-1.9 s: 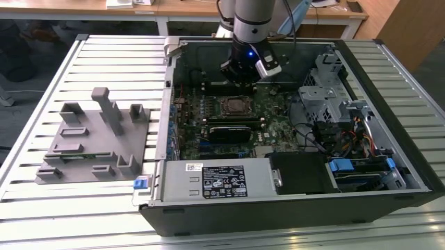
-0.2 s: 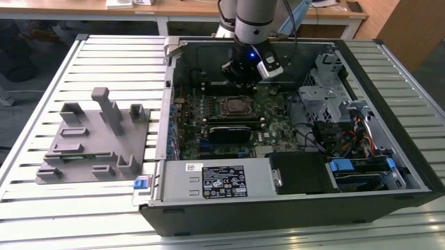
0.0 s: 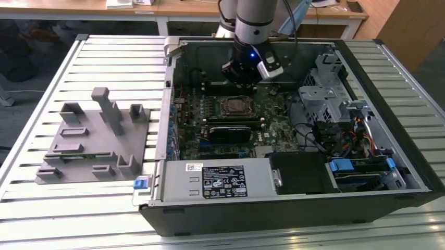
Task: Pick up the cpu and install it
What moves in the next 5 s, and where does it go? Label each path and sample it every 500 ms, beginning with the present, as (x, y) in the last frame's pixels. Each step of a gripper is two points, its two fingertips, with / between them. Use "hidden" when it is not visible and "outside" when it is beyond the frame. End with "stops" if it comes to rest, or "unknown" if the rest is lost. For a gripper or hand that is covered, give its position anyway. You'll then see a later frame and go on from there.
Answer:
gripper: (241, 95)/(241, 95) (242, 96)/(242, 96) (243, 97)/(243, 97) (244, 98)/(243, 98) (244, 95)/(244, 95) (245, 93)/(244, 93) (245, 97)/(245, 97) (246, 102)/(246, 102) (246, 104)/(246, 104) (246, 105)/(245, 105) (246, 108)/(246, 108)

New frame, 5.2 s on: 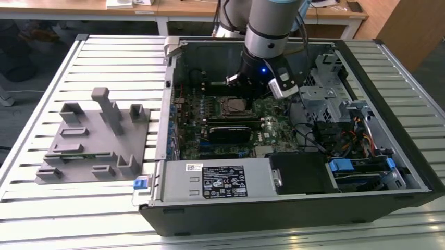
gripper: (246, 109)/(246, 109) (244, 110)/(244, 110) (239, 111)/(239, 111) (236, 112)/(236, 112) (232, 112)/(232, 112) (232, 112)/(232, 112) (231, 113)/(230, 113) (228, 114)/(228, 113) (228, 113)/(228, 113) (227, 115)/(227, 115) (226, 117)/(226, 117)

